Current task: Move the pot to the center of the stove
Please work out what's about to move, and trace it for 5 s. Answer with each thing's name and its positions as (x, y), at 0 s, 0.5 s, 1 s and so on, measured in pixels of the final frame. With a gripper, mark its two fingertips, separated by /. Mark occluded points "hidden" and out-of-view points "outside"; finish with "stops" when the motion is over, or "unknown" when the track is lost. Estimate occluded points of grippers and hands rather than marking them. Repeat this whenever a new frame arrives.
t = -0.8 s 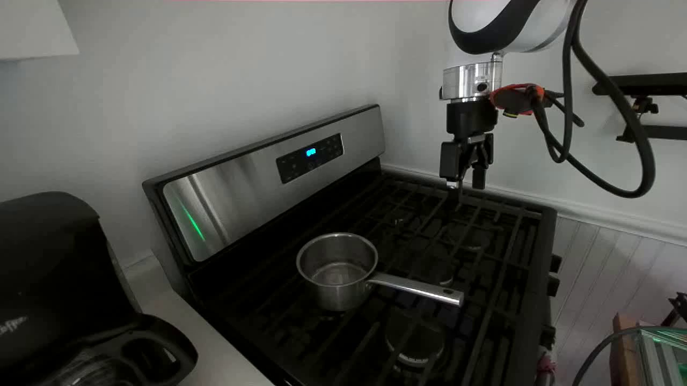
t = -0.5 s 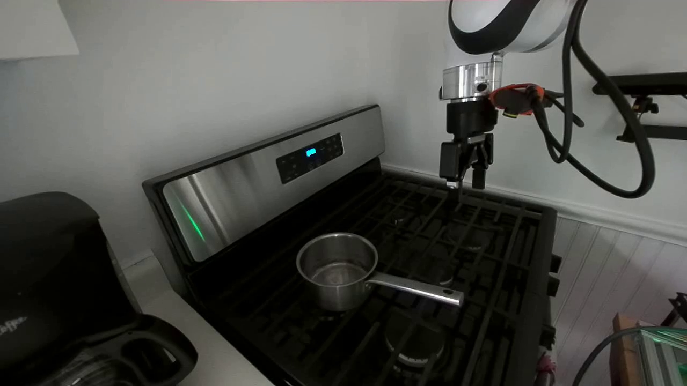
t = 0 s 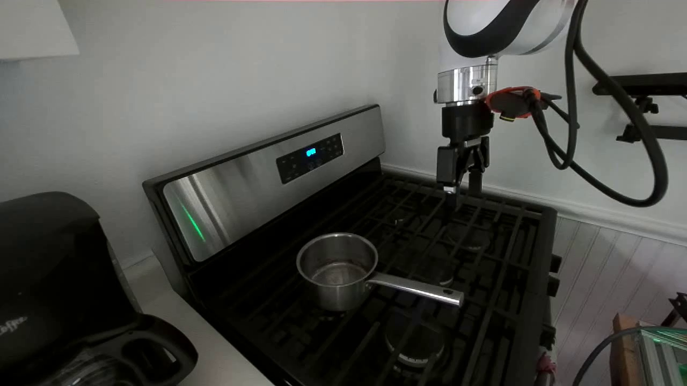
stainless steel saucepan: (354, 274) (354, 274) (354, 274) (354, 274) (354, 274) (354, 274) (354, 274) (355, 271) (355, 266) (355, 262) (364, 256)
gripper: (476, 193)/(455, 206) (465, 218)/(443, 237) (460, 240)/(436, 263) (458, 249)/(435, 274) (449, 269)/(426, 298) (431, 275)/(403, 302) (410, 279)/(389, 296) (399, 284)/(390, 292) (397, 283)/(388, 291) (394, 272)/(384, 278) (399, 269)/(388, 274)

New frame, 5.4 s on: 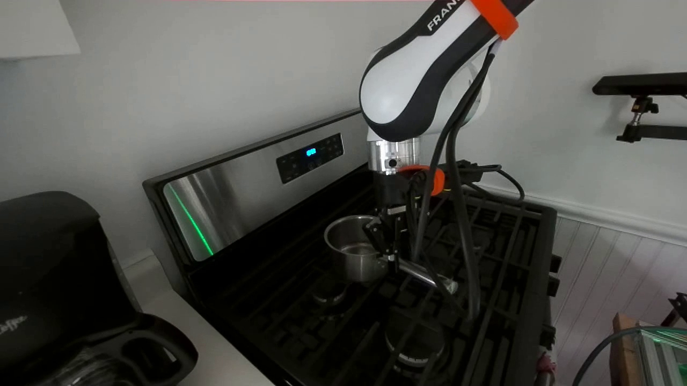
stainless steel saucepan: (371, 252) (390, 246) (399, 244) (408, 242) (421, 239) (428, 240) (436, 240) (439, 241) stops
gripper: (407, 267)/(396, 272) (425, 261)/(414, 265) (438, 256)/(429, 262) (446, 252)/(437, 257) (461, 245)/(454, 252) (471, 250)/(465, 257) (479, 251)/(473, 258) (483, 247)/(472, 259) (480, 226)/(460, 249) (478, 200)/(452, 222) (484, 165)/(452, 185)

